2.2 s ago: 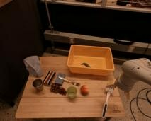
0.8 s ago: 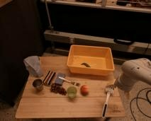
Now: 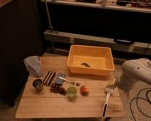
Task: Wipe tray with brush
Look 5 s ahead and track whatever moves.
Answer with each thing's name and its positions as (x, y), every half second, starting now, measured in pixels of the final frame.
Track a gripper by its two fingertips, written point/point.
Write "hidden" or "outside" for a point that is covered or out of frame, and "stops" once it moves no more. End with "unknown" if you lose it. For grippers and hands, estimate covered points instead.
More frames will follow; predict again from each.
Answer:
robot's right gripper: (108, 86)/(127, 96) (108, 86)/(127, 96) (108, 86)/(127, 96) (108, 86)/(127, 96) (108, 87)/(127, 97) (109, 93)/(128, 104) (104, 95)/(122, 106) (101, 98)/(118, 108) stops

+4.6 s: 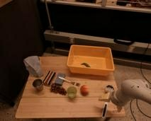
white dish brush with black grip: (107, 100) (107, 100) (107, 100) (107, 100) (107, 100) (107, 100) (106, 100) (104, 100) (103, 99) (105, 100) (107, 100)
robot's right gripper: (100, 99)/(117, 108) (100, 99)/(117, 108) (98, 100)/(115, 108) (96, 102)/(112, 106) (95, 102)/(112, 106) (97, 103)/(109, 106) (102, 105)/(105, 105) (102, 105)/(103, 105) (102, 105)/(103, 105) (104, 105)/(105, 106) (108, 105)/(109, 105)

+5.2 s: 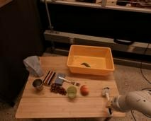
white dish brush with black grip: (108, 100) (110, 98) (112, 96) (114, 94) (121, 89) (124, 79) (120, 69) (113, 65) (109, 63) stops
robot's right gripper: (108, 105)/(109, 105) (111, 103)/(112, 103) (113, 100)/(114, 100) (115, 98)/(117, 98) (121, 94)/(122, 94) (125, 83)/(126, 84) (118, 71)/(119, 72) (112, 69)/(114, 70) (109, 69)/(111, 69) stops

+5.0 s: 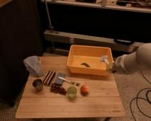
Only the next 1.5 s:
white dish brush with black grip: (108, 63) (105, 62) (98, 60) (91, 58)
robot's right gripper: (108, 69)/(109, 70) (105, 67)/(106, 67) (92, 61)/(92, 62) (88, 60)/(89, 60)

